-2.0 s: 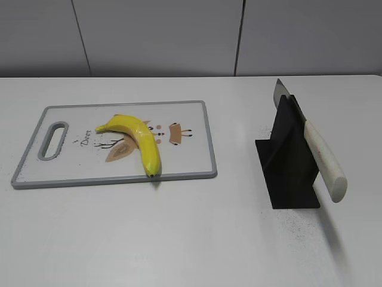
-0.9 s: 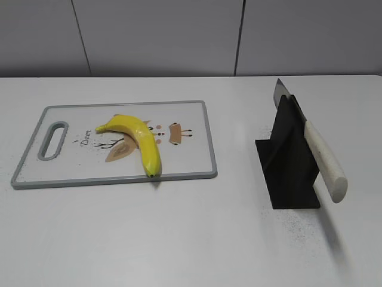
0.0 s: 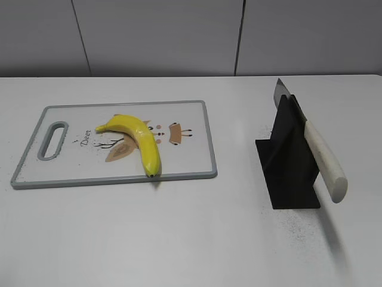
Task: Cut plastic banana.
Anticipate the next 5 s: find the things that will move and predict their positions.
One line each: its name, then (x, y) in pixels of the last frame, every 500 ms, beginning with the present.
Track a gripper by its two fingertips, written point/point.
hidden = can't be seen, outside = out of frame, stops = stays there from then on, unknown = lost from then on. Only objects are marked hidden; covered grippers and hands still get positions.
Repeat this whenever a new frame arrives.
white-handled knife: (310, 141) (310, 141) (310, 141) (314, 139) (335, 96) (341, 18) (309, 9) (206, 33) (135, 47) (135, 50) (150, 80)
robot's left gripper: outside outside outside outside outside outside outside outside (71, 23)/(70, 56) (82, 54)/(82, 63) (98, 73)/(99, 73)
robot's right gripper: outside (328, 120)/(367, 122) (298, 180)/(330, 183) (307, 182)/(321, 183) (332, 138)/(347, 140) (351, 53)/(365, 57) (352, 35)/(363, 32) (261, 41)/(262, 31) (183, 54)/(182, 45) (178, 61)/(178, 52) (189, 68)/(188, 60)

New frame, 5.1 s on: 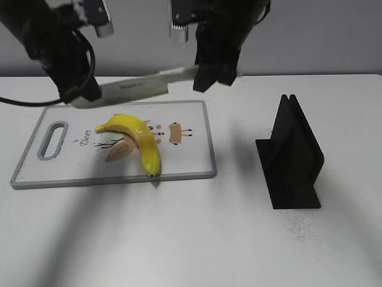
white-handled knife: (153, 85) (152, 85) (151, 84) (152, 63) (169, 75) (175, 61) (204, 9) (270, 6) (320, 47) (330, 91) (330, 107)
robot's left gripper: (104, 85)/(104, 85) (113, 143)/(113, 145) (108, 102)/(108, 103) (102, 71)/(102, 72) (112, 50)/(119, 71) (65, 25)/(90, 46) outside/(29, 40) outside outside stops
robot's right gripper: (191, 81)/(191, 73) (196, 136)/(196, 129) (196, 102)/(196, 94) (197, 77)/(198, 69) (204, 79)/(204, 71) (205, 74)/(207, 67) (211, 25)/(221, 23) (264, 7)/(277, 7) (325, 65)/(340, 66) (330, 115)/(345, 116) (328, 132)/(343, 133)

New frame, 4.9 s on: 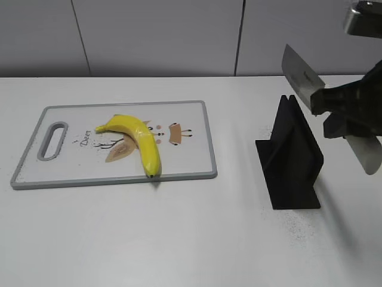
white-handled knife: (330, 108) (330, 105) (320, 113) (316, 129) (314, 139) (310, 143) stops
robot's right gripper: (328, 132)/(343, 134) (329, 128)/(344, 129) (317, 136)/(331, 137) (312, 154)/(326, 155) (314, 163)/(336, 164) (303, 145)/(349, 147) (360, 108)/outside outside outside stops

